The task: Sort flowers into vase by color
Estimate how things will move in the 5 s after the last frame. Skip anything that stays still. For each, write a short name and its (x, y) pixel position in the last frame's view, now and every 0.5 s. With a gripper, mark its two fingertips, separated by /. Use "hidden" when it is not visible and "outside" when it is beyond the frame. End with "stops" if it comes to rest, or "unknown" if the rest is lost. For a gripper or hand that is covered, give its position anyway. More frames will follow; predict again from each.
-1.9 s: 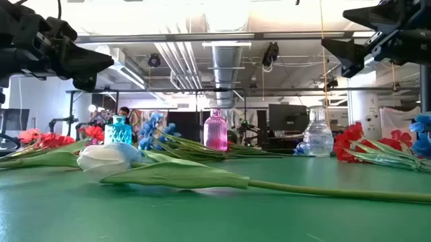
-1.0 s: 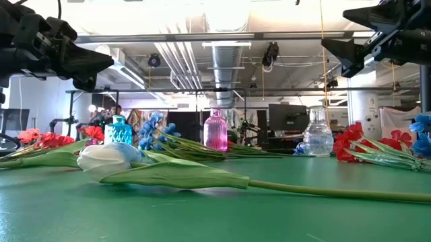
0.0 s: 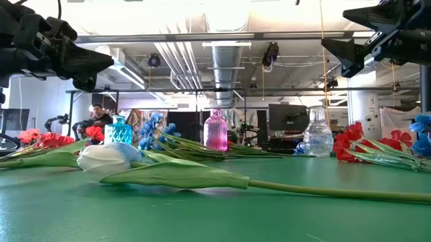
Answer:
robot's left gripper: (112, 62)/(111, 60) (112, 62)/(110, 60) (112, 62)/(110, 60) (112, 62)/(110, 60) (112, 62)/(110, 60) (111, 47)/(110, 43) (114, 36)/(112, 33) (111, 19)/(109, 15) (98, 57)/(99, 54) (65, 54)/(68, 50) (13, 102)/(20, 96)
robot's right gripper: (338, 26)/(319, 51) (338, 26)/(319, 51) (338, 26)/(319, 51) (338, 26)/(319, 51) (338, 26)/(319, 51) (337, 23)/(319, 51) outside/(318, 2) outside outside/(321, 20) outside/(320, 15) outside/(320, 12)

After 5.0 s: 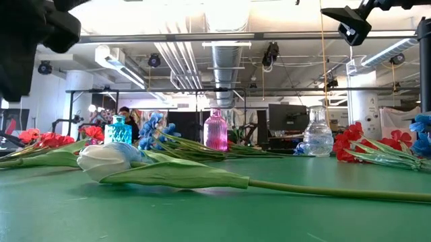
red poppy bunch with thin green leaves: (53, 143) (53, 143) (53, 143) (53, 143) (53, 143) (54, 143) (55, 143) (71, 116) (87, 89) (123, 48) (167, 12)
robot's left gripper: (13, 102)/(20, 96) (19, 120)/(31, 108) (4, 113)/(18, 100) outside outside outside/(9, 156) (4, 163)/(26, 163) (7, 168)/(10, 168) (31, 126)/(31, 126) (133, 1)/(133, 1) outside
robot's right gripper: outside/(320, 12) outside/(319, 9) outside/(320, 12) outside/(310, 32) outside/(310, 33) outside/(310, 33) outside/(310, 33) (316, 0)/(310, 33) (316, 0)/(310, 34) (315, 3)/(309, 34) (312, 7)/(308, 34)

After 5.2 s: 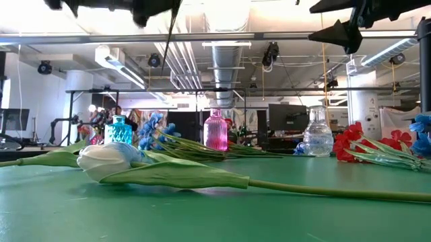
red poppy bunch with thin green leaves: (172, 20) (170, 27) (167, 34) (161, 40) (153, 42) (139, 51) (139, 64) (135, 69) (129, 73) (125, 78) (126, 88)
robot's left gripper: (177, 4)/(177, 4) (156, 19)/(156, 19) (161, 25)/(161, 25) (154, 32)/(154, 32) (146, 38)/(146, 38) (133, 55)/(133, 55) (133, 66)/(133, 66) (129, 69)/(129, 69) (125, 74)/(125, 74) (123, 77)/(125, 76) (121, 87)/(127, 83)
robot's right gripper: (308, 15)/(307, 39) (302, 29)/(309, 45) (300, 23)/(307, 36) (301, 28)/(310, 39) (300, 27)/(308, 39) (295, 26)/(305, 40) (290, 30)/(300, 43) stops

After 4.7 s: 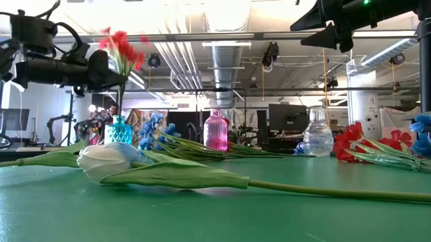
red poppy bunch with thin green leaves: (124, 81) (127, 92) stops
blue flower bunch: (192, 140) (192, 140) (192, 140) (192, 140) (192, 140) (192, 140) (192, 140) (192, 140) (192, 139) (191, 81) (210, 62)
robot's left gripper: (122, 81)/(126, 79) (120, 93)/(126, 88) (119, 98)/(125, 92) (113, 84)/(117, 76) (121, 59)/(120, 49) (122, 60)/(122, 51) (123, 58)/(122, 48) (125, 59)/(125, 50) (130, 56)/(131, 46) (132, 49)/(132, 39) (132, 45)/(132, 34)
robot's right gripper: (290, 30)/(299, 43) (290, 30)/(299, 43) (289, 23)/(297, 40) (288, 36)/(301, 56) (263, 50)/(270, 63) (235, 84)/(239, 86) (206, 136)/(211, 134) (196, 161)/(201, 158) (197, 158)/(197, 158) (192, 91)/(192, 91) (217, 48)/(217, 49)

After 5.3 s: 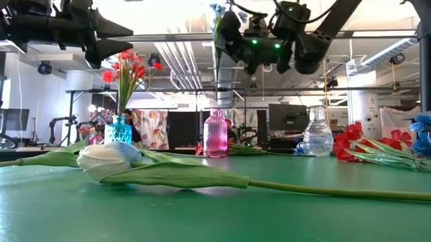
blue flower bunch: (221, 50) (218, 56) (220, 59) (220, 63) (218, 77) (217, 94) (216, 99) stops
robot's left gripper: (132, 45)/(132, 34) (133, 46)/(133, 35) (133, 47)/(133, 36) (135, 50)/(135, 39) (135, 50)/(135, 40) (135, 51)/(135, 41) (141, 59)/(143, 48) (137, 51)/(140, 37) (138, 41)/(139, 23) (143, 49)/(144, 32) (147, 44)/(146, 28)
robot's right gripper: (215, 43)/(215, 43) (212, 49)/(212, 49) (214, 52)/(215, 53) (213, 56)/(214, 57) (212, 60)/(216, 64) (206, 75)/(215, 80) (221, 78)/(233, 87) (244, 69)/(256, 81) (298, 82)/(314, 101) (340, 96)/(351, 107) (275, 92)/(282, 100)

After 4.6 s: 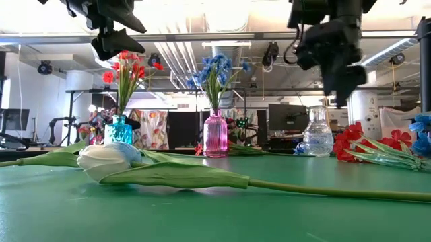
red flower bunch with dark green stem: (251, 149) (251, 149) (251, 149) (251, 149) (251, 149) (251, 149) (256, 145) (268, 137) (265, 131) (261, 126) (271, 134)
clear glass vase: (318, 132) (318, 132) (318, 132) (318, 132) (318, 132) (318, 132) (318, 132) (319, 132) (323, 132) (327, 132) (327, 132)
robot's left gripper: (143, 49)/(144, 32) (150, 39)/(148, 23) (141, 35)/(138, 20) (131, 24)/(128, 8) (131, 24)/(130, 11) stops
robot's right gripper: (325, 94)/(335, 107) (274, 100)/(280, 105) (260, 131)/(262, 129) (259, 148)/(264, 144) (261, 158)/(265, 155) (261, 158)/(263, 157) (262, 151)/(263, 151) (274, 140)/(275, 140) (275, 130)/(276, 130) (266, 126)/(268, 126) (274, 132)/(276, 132)

